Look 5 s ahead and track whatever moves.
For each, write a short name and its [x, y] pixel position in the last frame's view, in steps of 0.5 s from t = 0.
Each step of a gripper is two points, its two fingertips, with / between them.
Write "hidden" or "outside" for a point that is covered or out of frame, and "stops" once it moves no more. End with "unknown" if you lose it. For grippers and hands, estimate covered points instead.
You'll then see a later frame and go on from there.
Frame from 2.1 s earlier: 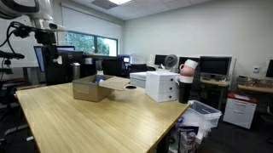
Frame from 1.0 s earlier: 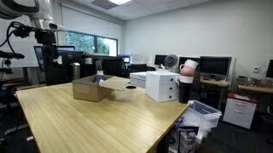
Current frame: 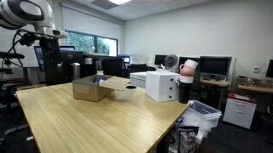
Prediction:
cardboard box: [96, 88] [96, 88] [96, 88] [96, 88] [96, 88] [97, 88] [99, 89] [96, 96] [94, 98] [91, 99] [89, 100]
blue object: [100, 79] [100, 79] [100, 79] [100, 79] [100, 79] [100, 80] [101, 81] [106, 86] [105, 87] [103, 88] [100, 88]
white block: hidden hidden hidden hidden hidden hidden hidden [90, 89] [91, 91] [88, 91] [85, 91]
black robot gripper: [61, 71]/[56, 70] [65, 73]/[60, 72] [70, 74]/[64, 73] [74, 77]/[68, 76] [78, 78]/[72, 79] [80, 80]/[76, 83] [80, 81]/[78, 83] [76, 84]/[74, 83] [73, 85]/[71, 84] [70, 85]/[68, 84] [67, 85]/[65, 84]

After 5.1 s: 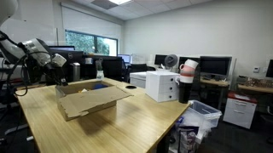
cardboard box: [88, 100] [87, 100] [87, 99] [87, 99] [87, 99] [87, 99] [87, 99] [86, 100] [84, 100] [73, 102] [73, 98]
white block: [84, 91] [82, 91] [81, 91] [81, 91] [81, 91] [81, 91] [81, 91] [81, 92] [80, 92] [70, 92] hidden
black robot gripper: [66, 85]/[64, 85] [64, 85]/[61, 84] [63, 84]/[60, 82] [65, 84]/[63, 80] [65, 85]/[65, 80] [61, 90]/[62, 83] [61, 93]/[61, 86] [61, 94]/[60, 89] [60, 94]/[58, 91] [55, 92]/[54, 91] [52, 91]/[51, 90]

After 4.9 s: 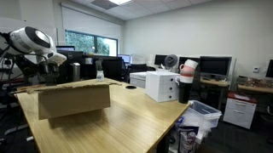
cardboard box: [73, 99] [73, 91] [75, 85] [76, 79] [76, 78] [76, 77] [75, 86] [73, 96] [74, 86] [74, 73] [73, 72]
black robot gripper: [52, 91]/[51, 90] [52, 91]/[51, 90] [55, 93]/[54, 91] [59, 94]/[57, 93] [60, 94]/[58, 92] [60, 94]/[58, 92] [59, 94]/[58, 93] [58, 94]/[56, 93] stops

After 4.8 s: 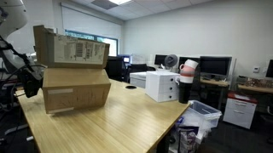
cardboard box: [73, 72] [73, 72] [73, 72] [73, 72] [75, 70] [75, 67] [76, 74] [79, 85] [79, 89] [78, 94] [64, 99]
black robot gripper: [58, 96]/[56, 95] [58, 96]/[56, 95] [58, 96]/[56, 95] [58, 96]/[56, 95] [62, 95]/[60, 94] [63, 91]/[61, 90] [62, 93]/[61, 92] [61, 97]/[60, 95] [60, 99]/[58, 98] [57, 99]/[55, 98] [54, 99]/[52, 97]

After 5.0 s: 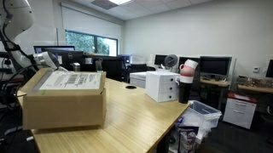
cardboard box: [64, 99] [63, 98] [68, 92] [69, 90] [69, 90] [69, 91] [69, 91] [68, 91] [67, 92] [65, 89] [64, 87]
black robot gripper: [54, 99]/[52, 97] [54, 98]/[53, 96] [55, 96]/[53, 95] [56, 96]/[53, 96] [57, 95]/[53, 96] [58, 94]/[53, 95] [59, 92]/[54, 94] [59, 89]/[53, 91] [57, 86]/[52, 88] [56, 80]/[50, 81] [54, 73]/[49, 75]

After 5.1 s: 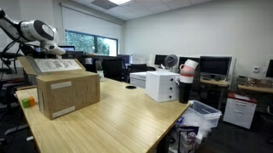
cardboard box: [64, 87] [64, 85] [64, 84] [64, 82] [64, 81] [66, 83] [67, 86] [68, 93] [72, 93] [76, 90] [78, 85]
black robot gripper: [54, 73]/[49, 74] [56, 68]/[50, 70] [58, 63]/[52, 65] [60, 56]/[53, 58] [64, 51]/[56, 53] [67, 53]/[59, 55] [70, 57]/[62, 58] [72, 69]/[65, 70] [72, 73]/[69, 74] [77, 72]/[75, 73] [80, 70]/[78, 72]

